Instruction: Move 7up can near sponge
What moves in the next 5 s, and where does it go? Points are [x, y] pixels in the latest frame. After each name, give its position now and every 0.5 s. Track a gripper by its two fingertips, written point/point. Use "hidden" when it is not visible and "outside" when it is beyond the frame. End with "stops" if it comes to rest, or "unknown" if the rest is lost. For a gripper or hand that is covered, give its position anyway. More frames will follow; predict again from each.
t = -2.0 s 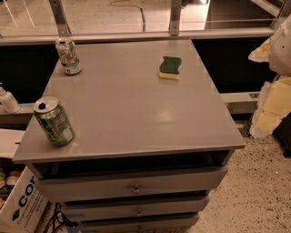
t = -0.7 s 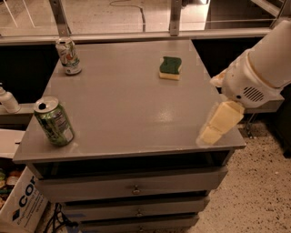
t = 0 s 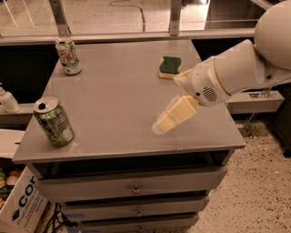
robot gripper: [155, 131]/[174, 78] [152, 128]/[172, 76] [143, 128]/[165, 77] [130, 125]/[155, 75] [107, 110]/[135, 63] [89, 99]/[120, 55] [89, 100]/[123, 58] [78, 91]/[117, 55] [67, 83]/[108, 51] [55, 75]/[98, 46] [46, 71]/[89, 46]

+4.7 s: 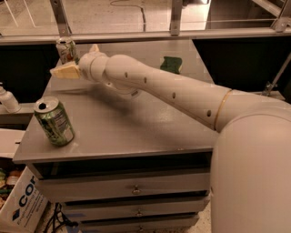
silver and green 7up can: [69, 56] [69, 56] [71, 56] [73, 55] [76, 55] [88, 65] [105, 73] [128, 77] [160, 74] stops
robot gripper: [51, 72]/[95, 45] [43, 71]/[86, 46] [46, 68]/[84, 46] [55, 62]/[84, 47] [63, 57]/[85, 47] [73, 67]/[96, 57] [89, 75]/[114, 66] [112, 79]/[139, 70] [144, 75]/[171, 68] [144, 75]/[171, 68] [146, 73]/[171, 65]

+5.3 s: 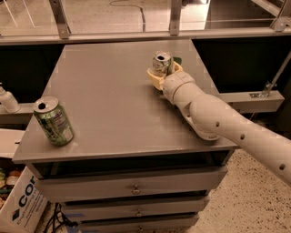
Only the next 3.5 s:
silver and green 7up can: [162, 71] [165, 69] [168, 67] stops
robot gripper: [148, 71]/[173, 62] [151, 69]/[176, 60] [155, 68]/[178, 58] [154, 70]/[181, 58] [151, 75]/[187, 58] [156, 78]/[199, 58] [161, 81]/[211, 58] [178, 91]/[227, 69]

